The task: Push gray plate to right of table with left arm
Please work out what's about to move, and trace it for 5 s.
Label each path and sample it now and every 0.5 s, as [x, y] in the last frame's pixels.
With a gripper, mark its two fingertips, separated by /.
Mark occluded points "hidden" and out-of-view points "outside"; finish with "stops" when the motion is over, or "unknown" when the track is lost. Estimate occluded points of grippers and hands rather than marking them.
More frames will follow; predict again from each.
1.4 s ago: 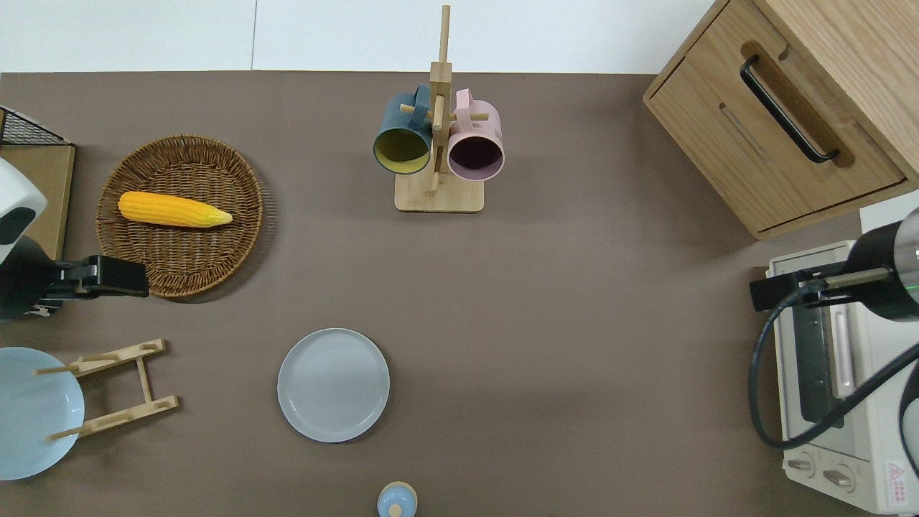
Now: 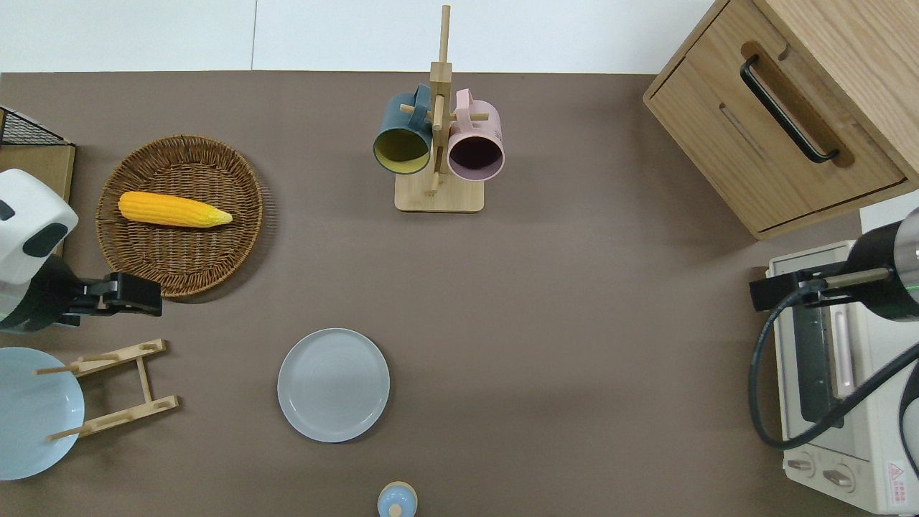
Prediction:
gray plate: [333, 385] [333, 385] [333, 385] [333, 385] [333, 385] [333, 385] [333, 384] [336, 379] [366, 370] [411, 367] [454, 364]
robot's left gripper: [157, 308]/[80, 318] [194, 326]/[127, 334] [230, 348]/[170, 355] [273, 367]/[221, 377] [296, 375]/[248, 383] [301, 383]/[260, 390] [286, 385]/[282, 386] [287, 385]/[286, 385] [316, 383]/[314, 383] [360, 381]/[358, 381] [409, 381]/[407, 382]

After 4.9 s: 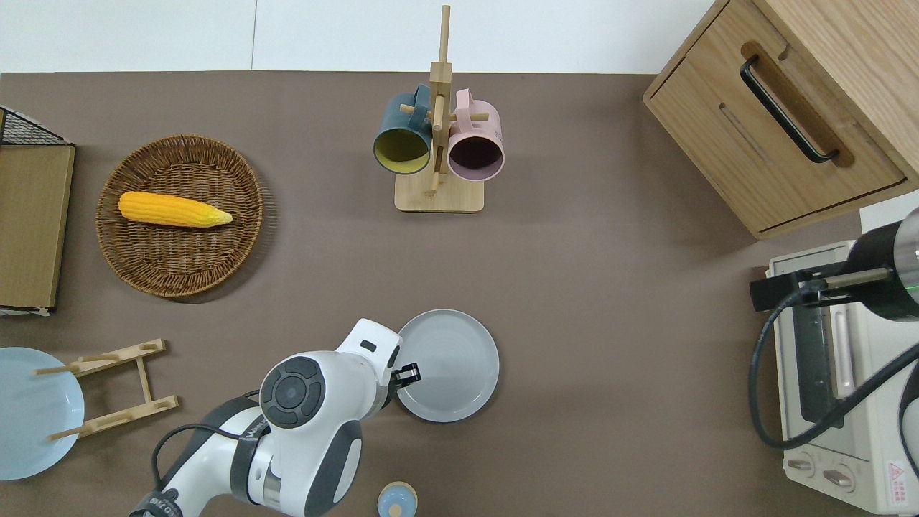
gray plate: [445, 365] [478, 362] [509, 361] [532, 360] [542, 359] stops
robot's left gripper: [398, 382]/[396, 382] [432, 377]/[430, 377] [459, 376]/[458, 376] [488, 375]/[486, 375] [496, 374]/[493, 375] [508, 373]/[490, 380] [511, 372]/[466, 390] [477, 365]/[428, 386] [371, 350]/[317, 365] [289, 336]/[228, 350] [232, 312]/[162, 328]

